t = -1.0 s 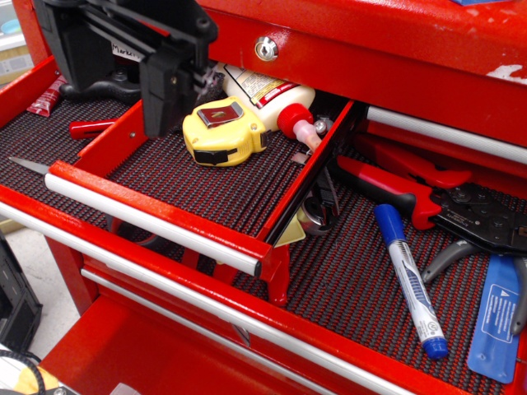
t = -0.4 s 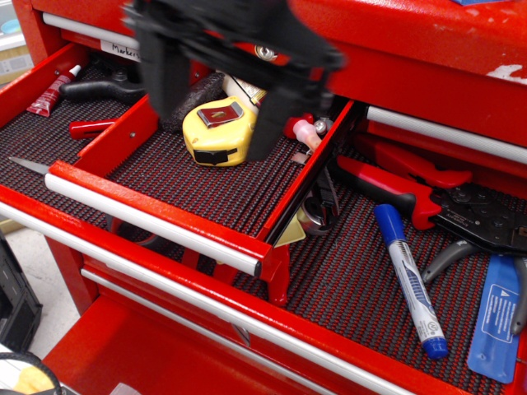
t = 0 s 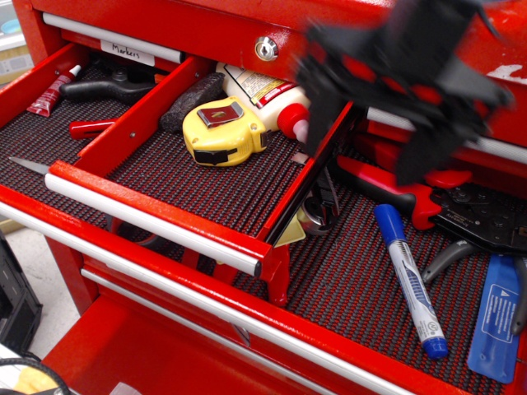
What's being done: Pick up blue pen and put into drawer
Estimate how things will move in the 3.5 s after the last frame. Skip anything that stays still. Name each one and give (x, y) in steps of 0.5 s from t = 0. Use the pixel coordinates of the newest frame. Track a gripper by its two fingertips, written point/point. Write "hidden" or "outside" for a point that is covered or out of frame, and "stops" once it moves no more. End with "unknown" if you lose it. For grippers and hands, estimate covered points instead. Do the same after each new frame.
blue and white marker pen: (411, 281) (411, 281) (411, 281) (414, 281) (428, 280) (424, 256) (343, 143) (251, 67)
black robot gripper: (311, 154)/(403, 184) (384, 237)/(460, 249) (395, 297)/(469, 300) (386, 312)/(453, 317) (411, 313)/(464, 317) (414, 289)/(456, 292) (329, 165)/(371, 170) (226, 95)/(265, 103)

